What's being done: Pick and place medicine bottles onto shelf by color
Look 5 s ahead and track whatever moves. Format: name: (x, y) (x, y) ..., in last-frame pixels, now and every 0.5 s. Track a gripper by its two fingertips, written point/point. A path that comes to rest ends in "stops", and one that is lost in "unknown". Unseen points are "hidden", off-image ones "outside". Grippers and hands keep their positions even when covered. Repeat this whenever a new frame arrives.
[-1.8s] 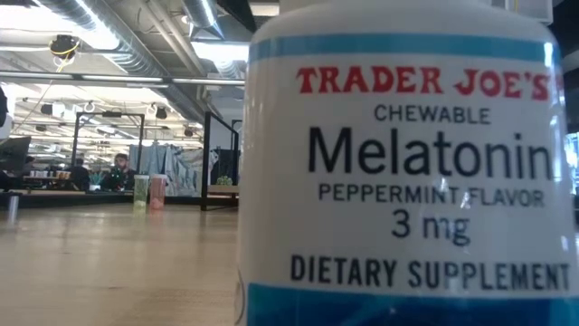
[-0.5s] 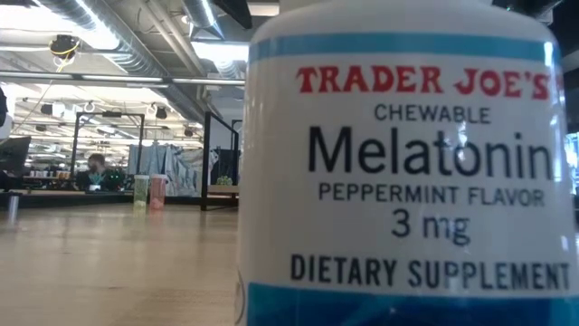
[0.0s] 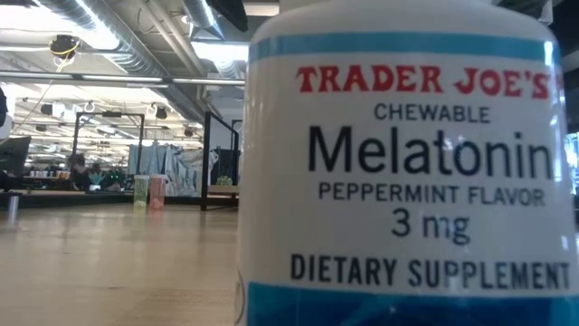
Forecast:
robot's left gripper: (248, 30)/(248, 24) (247, 30)/(247, 24) (244, 31)/(244, 24) (244, 79)/(243, 74) (282, 110)/(285, 103) (296, 138)/(302, 133) (327, 169)/(337, 167) (315, 189)/(325, 188) (315, 191)/(325, 191) (317, 198)/(328, 200) (316, 197)/(327, 199)
robot's right gripper: (347, 152)/(345, 149) (334, 187)/(333, 179) (325, 181)/(326, 174) (360, 89)/(359, 91) (398, 14)/(392, 23) (402, 25)/(395, 33) (403, 28)/(396, 35) (403, 29)/(396, 35) (403, 29)/(396, 35) (414, 53)/(405, 54) (416, 56)/(406, 57)

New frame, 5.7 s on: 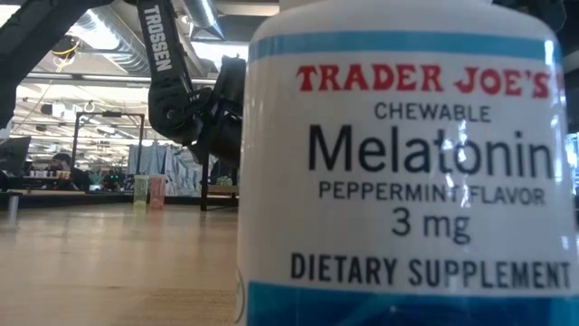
robot's left gripper: (318, 188)/(329, 189) (316, 195)/(327, 195) (322, 202)/(333, 202) (320, 200)/(332, 201) (320, 200)/(332, 201) (325, 194)/(336, 196) (327, 189)/(338, 191) (320, 193)/(336, 198) stops

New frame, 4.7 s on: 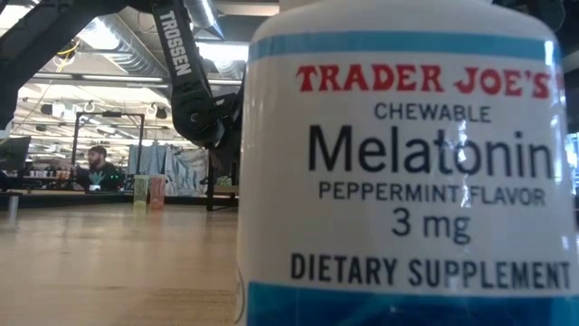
robot's left gripper: (318, 192)/(334, 199) (324, 196)/(339, 201) (328, 201)/(342, 207) (332, 204)/(347, 210) (335, 184)/(354, 187) (339, 174)/(360, 174) (345, 182)/(367, 182) (340, 183)/(362, 183) (339, 183)/(362, 182) (335, 197)/(362, 190) (344, 190)/(369, 182)

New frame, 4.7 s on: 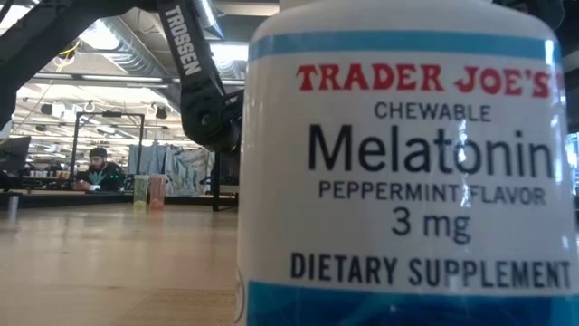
robot's left gripper: (339, 195)/(365, 187) (350, 187)/(375, 177) (349, 169)/(374, 156) (350, 175)/(378, 162) (343, 192)/(372, 180) (343, 200)/(371, 189) (344, 204)/(372, 192) (345, 204)/(373, 192) (347, 203)/(374, 191) (346, 208)/(373, 197) (345, 208)/(372, 197)

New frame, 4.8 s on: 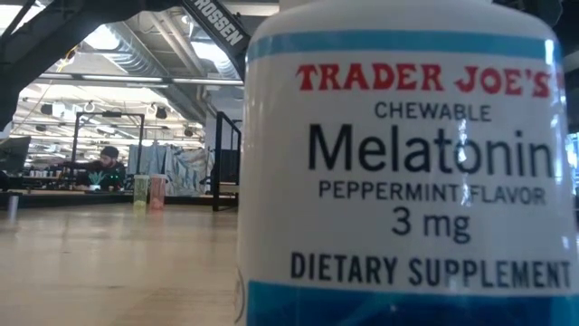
robot's left gripper: (345, 208)/(373, 197) (348, 207)/(367, 199) (351, 207)/(364, 202) (357, 216)/(370, 212) (334, 198)/(348, 195) (328, 169)/(341, 165) (312, 157)/(324, 153) (314, 153)/(325, 147) (303, 111)/(311, 105) (295, 105)/(300, 98) (243, 106)/(247, 98)

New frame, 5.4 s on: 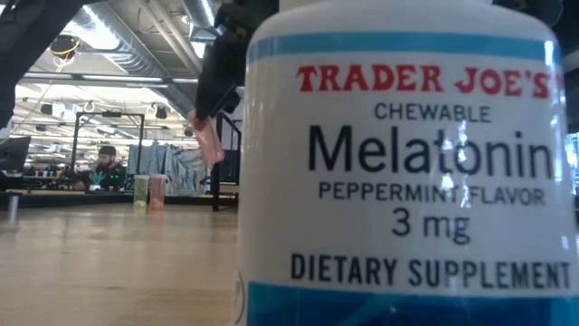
translucent pink pill bottle: (206, 137) (203, 163) (197, 183) (194, 195) (191, 195) (187, 196) (187, 200) (186, 210) stops
robot's left gripper: (190, 126)/(193, 118) (177, 147)/(177, 138) (166, 171)/(164, 164) (176, 177)/(174, 171) (176, 178)/(173, 171) (180, 183)/(177, 177) (186, 185)/(184, 177) (191, 191)/(186, 183) (190, 171)/(188, 165) (186, 102)/(183, 100) (174, 35)/(172, 27)

